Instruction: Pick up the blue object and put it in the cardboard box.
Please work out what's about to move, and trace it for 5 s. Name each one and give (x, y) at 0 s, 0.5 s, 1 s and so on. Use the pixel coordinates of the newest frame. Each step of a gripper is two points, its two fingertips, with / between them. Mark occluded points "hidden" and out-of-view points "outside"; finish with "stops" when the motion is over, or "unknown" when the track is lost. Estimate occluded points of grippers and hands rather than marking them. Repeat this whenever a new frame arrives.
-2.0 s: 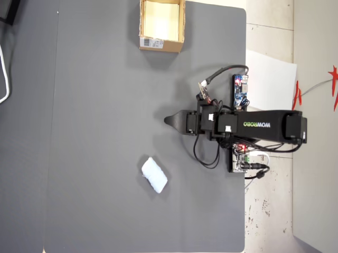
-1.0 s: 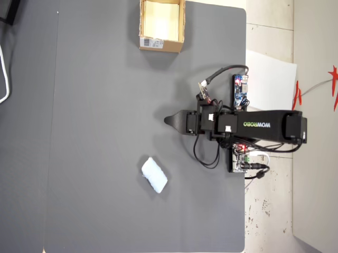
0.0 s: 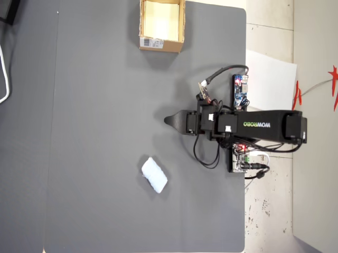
light blue yarn roll: (155, 175) (155, 175) (155, 175) (155, 175) (155, 175) (155, 175) (155, 175) (154, 175) (149, 176) (146, 177) (146, 177)
black robot gripper: (164, 120)/(166, 121) (164, 120)/(166, 121) (164, 120)/(166, 121) (164, 135)/(166, 134) (170, 160)/(174, 151) (161, 181)/(168, 164) (153, 184)/(164, 168) (150, 182)/(161, 170) (150, 173)/(156, 169) (149, 161)/(152, 160) (147, 170)/(154, 164)

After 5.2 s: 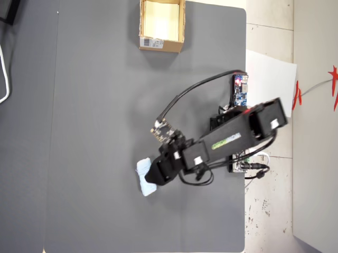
light blue yarn roll: (146, 177) (145, 167) (144, 156) (145, 141) (154, 108) (159, 58) (157, 13) (155, 15) (158, 18) (160, 20) (162, 22)
black robot gripper: (145, 178)/(156, 169) (142, 167)/(151, 161) (138, 157)/(147, 153) (138, 141)/(145, 140) (149, 103)/(154, 107) (158, 49)/(161, 58) (162, 1)/(164, 16) (164, 17)/(166, 33) (163, 58)/(165, 68) (163, 100)/(164, 103) (163, 125)/(164, 125)

